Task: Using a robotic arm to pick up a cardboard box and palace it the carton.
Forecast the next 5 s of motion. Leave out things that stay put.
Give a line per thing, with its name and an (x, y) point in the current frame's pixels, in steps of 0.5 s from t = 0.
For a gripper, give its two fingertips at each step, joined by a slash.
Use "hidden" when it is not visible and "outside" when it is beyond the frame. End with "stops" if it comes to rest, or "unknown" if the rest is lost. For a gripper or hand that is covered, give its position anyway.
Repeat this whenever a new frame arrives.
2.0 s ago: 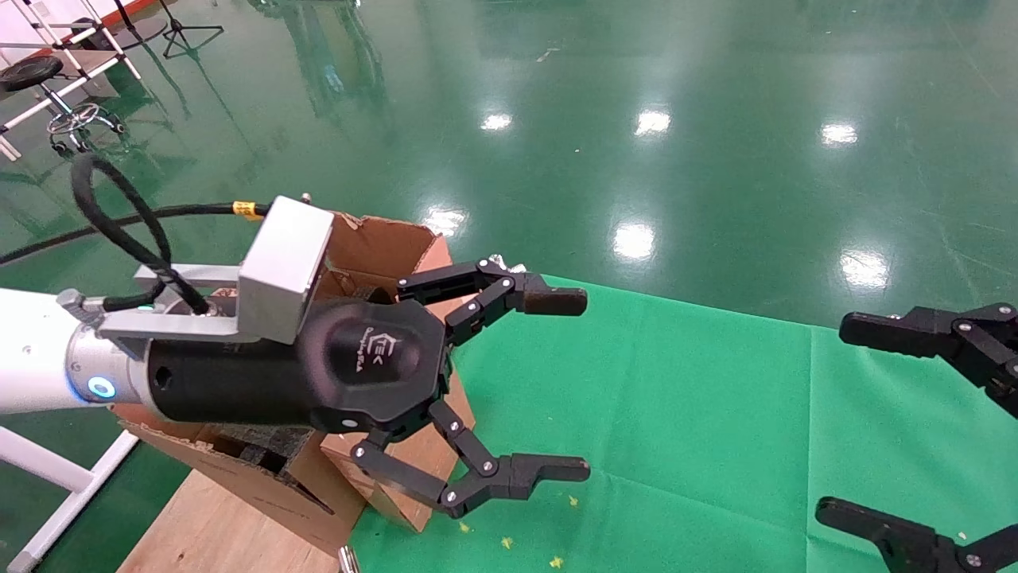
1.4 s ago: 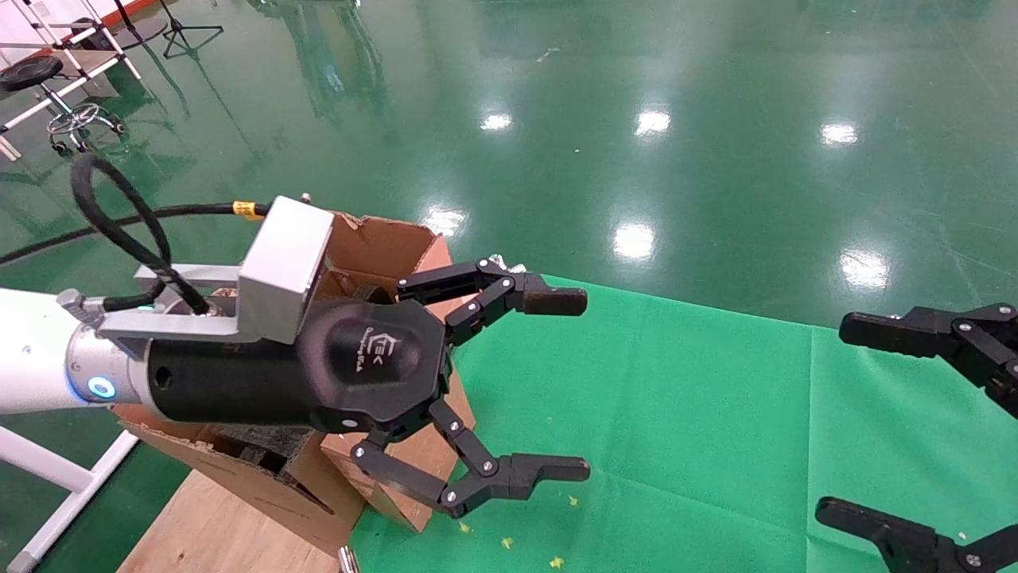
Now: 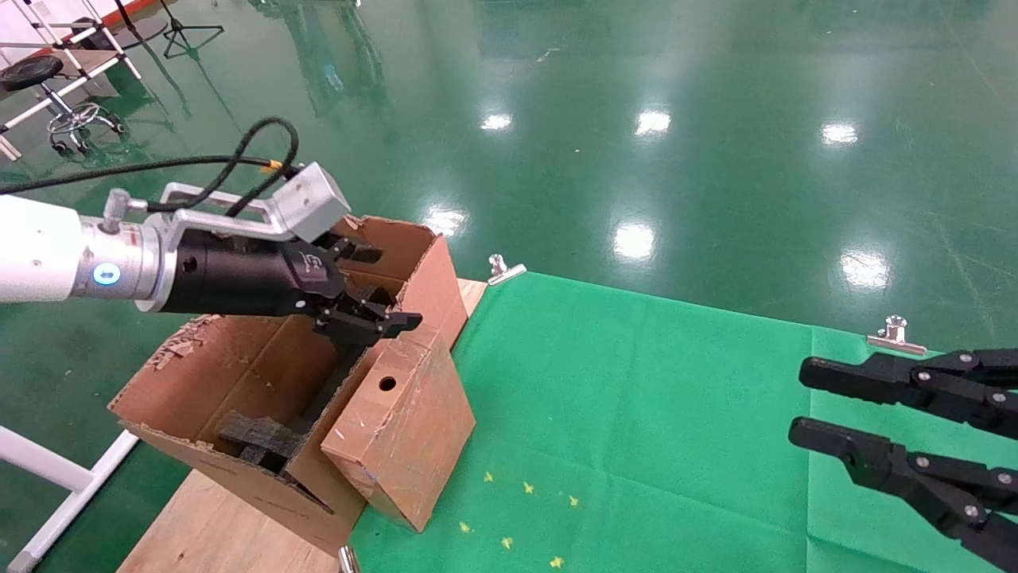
small brown cardboard box: (401, 427) (401, 427) (401, 427) (401, 427) (403, 397) (406, 347) (409, 298) (307, 294) (250, 302) (257, 330) (264, 358)
robot's left gripper: (430, 327)/(410, 265) (427, 349)/(396, 302) (422, 395)/(393, 348) (419, 411)/(393, 361) (420, 408)/(395, 362) (422, 397)/(405, 365) (420, 285)/(413, 269) (302, 154)/(293, 141) (253, 243)/(244, 235) (241, 265)/(231, 258) (267, 302)/(258, 295)
robot's right gripper: (957, 499)/(964, 413) (948, 464)/(951, 439) (948, 455)/(949, 447) (949, 455)/(949, 446) (949, 468)/(952, 435) (963, 513)/(972, 404) (990, 555)/(1000, 385) (1001, 568)/(1010, 381) stops

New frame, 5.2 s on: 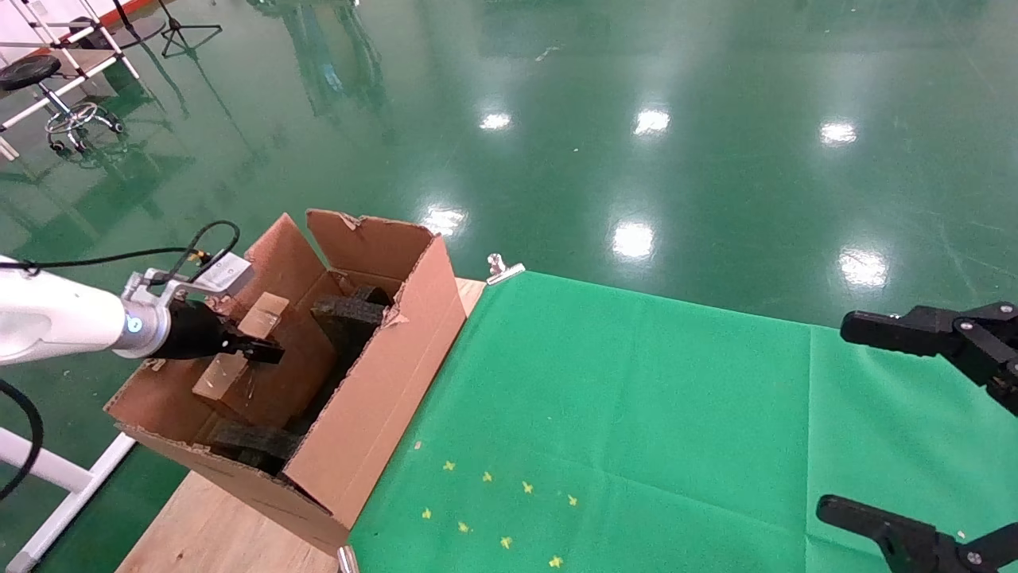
small brown cardboard box: (267, 369) (270, 368) (273, 366) (295, 384) (321, 406) (321, 406) (321, 406) (321, 406) (321, 406) hidden hidden
robot's left gripper: (272, 324)/(263, 318) (272, 351)/(264, 346) (273, 336)/(261, 328) (312, 260)/(287, 241) (333, 225)/(301, 189) (380, 221)/(348, 178) (446, 236)/(419, 182) (513, 287)/(493, 213) (570, 407)/(564, 287) (583, 481)/(587, 330) (581, 462)/(582, 319)

